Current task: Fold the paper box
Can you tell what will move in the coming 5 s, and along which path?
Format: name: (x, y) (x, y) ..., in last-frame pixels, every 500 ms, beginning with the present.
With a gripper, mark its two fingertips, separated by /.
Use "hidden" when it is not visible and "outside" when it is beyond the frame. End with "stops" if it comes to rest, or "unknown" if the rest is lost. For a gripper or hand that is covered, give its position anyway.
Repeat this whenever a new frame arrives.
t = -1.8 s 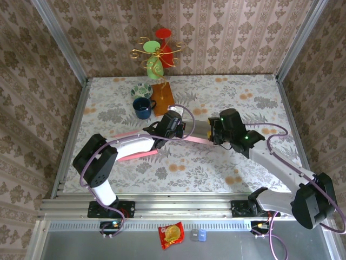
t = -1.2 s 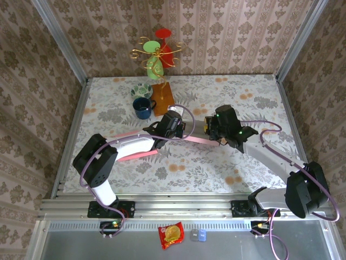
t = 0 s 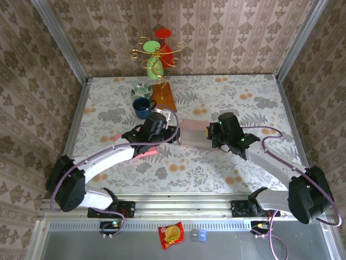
robot's left gripper: (171, 129)/(178, 130) (174, 128)/(180, 127) (180, 131)/(185, 130) (181, 132)/(185, 131) (180, 135)/(184, 134) (180, 137)/(185, 136) (180, 137)/(185, 137) stops
robot's right gripper: (207, 130)/(207, 131) (207, 136)/(207, 136) (207, 137)/(207, 137) (206, 139)/(207, 139) (208, 143)/(208, 143) (209, 146)/(210, 148) (219, 133)/(227, 144) (221, 133)/(231, 140) (219, 135)/(226, 139) (220, 138)/(224, 140) (220, 138)/(223, 139)

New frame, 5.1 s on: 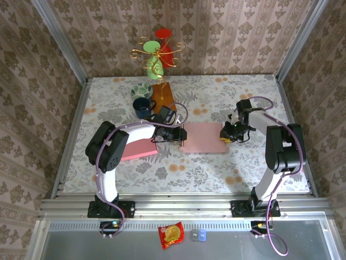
pink paper box: (203, 138) (204, 138) (204, 138) (203, 138) (202, 137) (200, 134) (200, 131) (200, 130) (199, 141) (198, 144) (200, 142)
robot's left gripper: (182, 139)/(186, 138) (183, 139)/(186, 138) (184, 138)/(185, 138) (183, 137)/(184, 137) (182, 137)/(182, 137) (180, 137)/(181, 136) (174, 132)/(178, 132) (180, 132)/(185, 139) (177, 139)/(182, 154) (172, 138)/(177, 153) (180, 138)/(183, 150)
robot's right gripper: (220, 138)/(223, 139) (220, 138)/(223, 139) (218, 130)/(227, 135) (215, 128)/(222, 135) (215, 131)/(223, 138) (207, 131)/(213, 137) (206, 126)/(209, 130) (209, 123)/(211, 128) (211, 138)/(212, 144) stops

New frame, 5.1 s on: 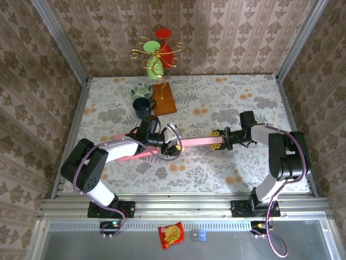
pink paper box: (201, 141) (202, 136) (204, 132) (206, 133) (207, 134) (208, 134) (208, 135) (204, 137) (199, 141) (195, 143) (195, 145)
robot's left gripper: (182, 137)/(184, 149) (187, 135)/(188, 143) (188, 133)/(190, 139) (189, 133)/(192, 138) (191, 134)/(194, 139) (192, 134)/(195, 140) (191, 136)/(195, 142) (192, 137)/(194, 141) (186, 138)/(188, 143) (179, 144)/(180, 149) (179, 144)/(180, 149)
robot's right gripper: (209, 138)/(210, 145) (213, 125)/(214, 138) (223, 116)/(223, 129) (218, 122)/(221, 133) (209, 126)/(211, 136) (208, 127)/(210, 135) (208, 129)/(210, 135) (209, 129)/(211, 136) (227, 122)/(234, 126) (224, 129)/(231, 129) (217, 129)/(224, 127)

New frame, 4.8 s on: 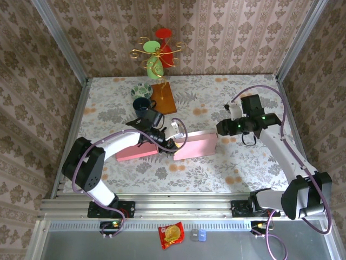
robot's left gripper: (179, 144)/(180, 149) (179, 144)/(180, 149) (179, 144)/(180, 149) (180, 144)/(180, 149) (180, 143)/(181, 148) (181, 142)/(182, 147) (177, 138)/(180, 145) (172, 135)/(178, 143) (168, 136)/(175, 147) (159, 130)/(164, 133) (164, 136)/(169, 139)
robot's right gripper: (218, 128)/(225, 127) (216, 131)/(221, 129) (217, 131)/(220, 131) (218, 131)/(219, 131) (218, 131)/(219, 131) (219, 132)/(219, 132) (219, 135)/(219, 135) (217, 138)/(218, 138) stops

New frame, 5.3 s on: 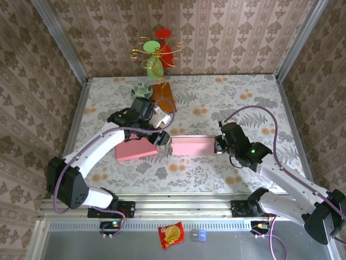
robot's left gripper: (164, 136)/(169, 140) (166, 136)/(170, 140) (168, 137)/(171, 140) (169, 137)/(171, 139) (170, 137)/(170, 138) stops
robot's right gripper: (217, 138)/(218, 138) (217, 138)/(218, 138) (217, 138)/(218, 138) (217, 138)/(218, 138) (217, 138)/(218, 138) (217, 138)/(218, 138) (217, 138)/(218, 138) (218, 138)/(218, 138) (218, 139)/(218, 139) (217, 140)/(220, 140) (222, 134)/(226, 146)

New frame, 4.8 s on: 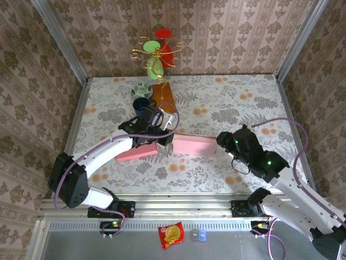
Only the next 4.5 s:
robot's right gripper: (220, 137)/(228, 144) (219, 135)/(219, 148) (216, 136)/(216, 145) (215, 137)/(215, 144) (215, 139)/(215, 145) (215, 139)/(215, 145) (215, 140)/(215, 145) (215, 142)/(216, 148) (215, 138)/(217, 152) (213, 137)/(214, 152)

